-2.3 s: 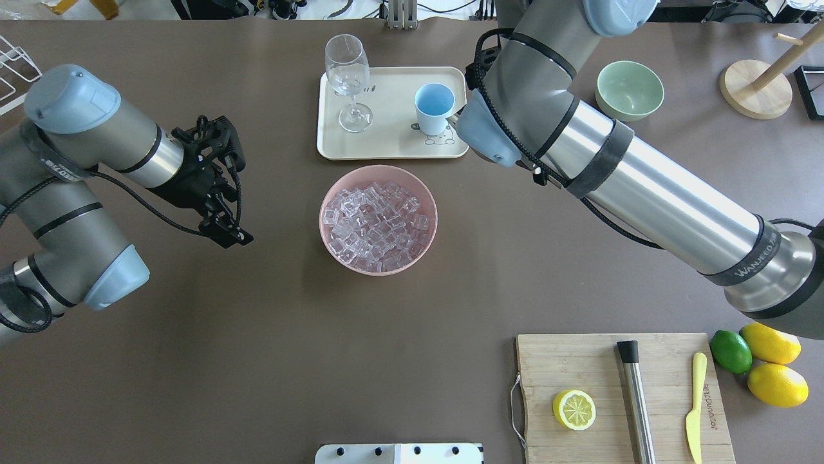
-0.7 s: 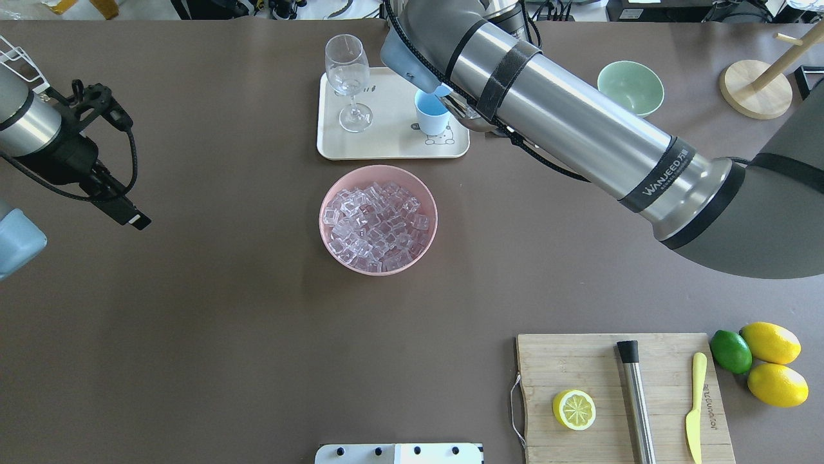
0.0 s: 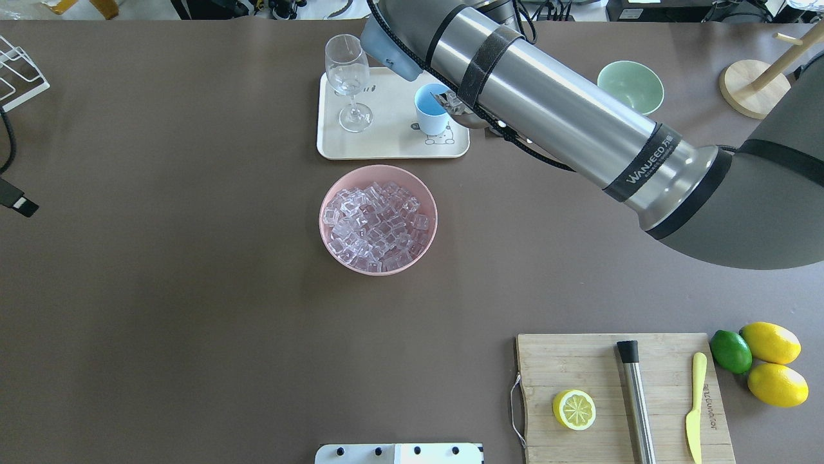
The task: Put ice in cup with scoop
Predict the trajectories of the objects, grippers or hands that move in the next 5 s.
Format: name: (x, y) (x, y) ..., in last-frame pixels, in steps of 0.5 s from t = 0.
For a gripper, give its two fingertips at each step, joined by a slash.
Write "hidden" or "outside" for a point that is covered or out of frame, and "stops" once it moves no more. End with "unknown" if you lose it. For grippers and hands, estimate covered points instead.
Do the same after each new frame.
metal ice scoop: (480, 110) (480, 110) (480, 110) (529, 107) (601, 97) (653, 93) (685, 114) (680, 144) (642, 194) (613, 228) (603, 243)
robot's left gripper: (5, 195)/(37, 213) outside outside outside outside outside outside stops
robot's right gripper: (511, 143)/(522, 137) (514, 145)/(525, 139) (514, 146)/(525, 140) (567, 137)/(576, 131) (666, 147)/(674, 138) (701, 158)/(711, 151) (705, 183)/(717, 180) (681, 213)/(694, 213) (637, 260)/(649, 260) (603, 295)/(614, 295) (599, 303)/(609, 304)

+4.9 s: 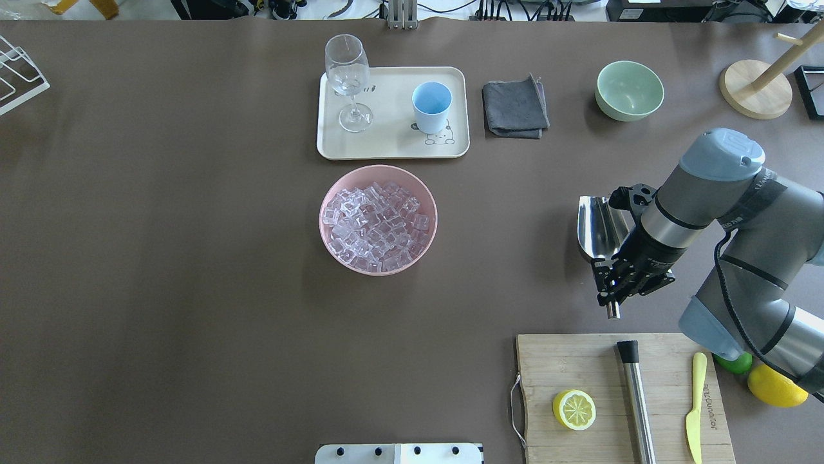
robot's right gripper: (599, 303)/(610, 304) (594, 306)/(605, 307) (588, 303)/(615, 306) (583, 294)/(630, 299) (610, 260)/(657, 265) (684, 217)/(733, 215) (804, 206)/outside outside outside outside outside

